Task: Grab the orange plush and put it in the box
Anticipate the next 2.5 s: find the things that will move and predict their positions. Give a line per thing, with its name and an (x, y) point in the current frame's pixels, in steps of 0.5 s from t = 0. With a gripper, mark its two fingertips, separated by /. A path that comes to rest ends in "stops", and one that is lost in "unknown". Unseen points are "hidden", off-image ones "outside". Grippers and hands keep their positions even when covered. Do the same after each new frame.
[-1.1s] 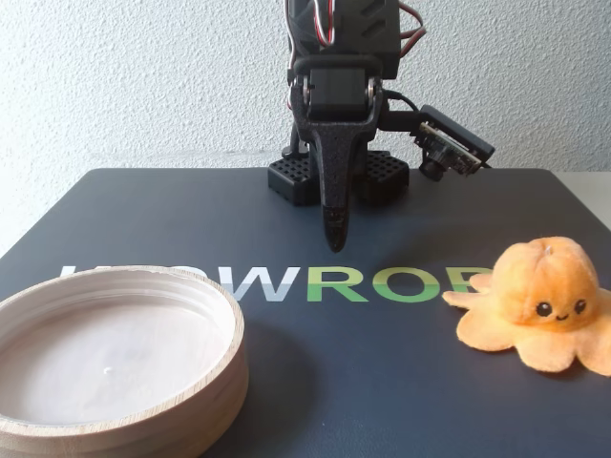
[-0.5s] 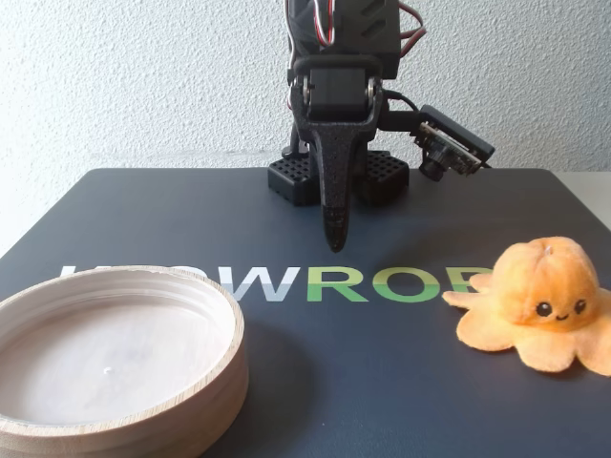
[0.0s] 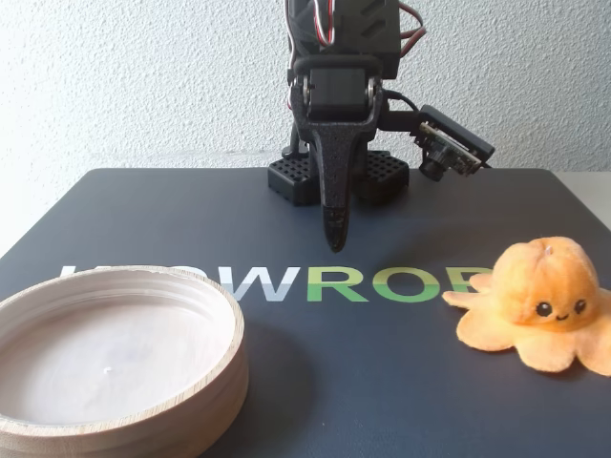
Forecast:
orange octopus plush: (539, 305) (539, 305) (538, 305) (537, 305) (245, 177) (116, 349)
black robot gripper: (336, 251)/(335, 245) (350, 211)/(349, 225) (422, 235)/(419, 240) (524, 320)/(519, 288) (239, 160)/(255, 167) (104, 124)/(117, 219)

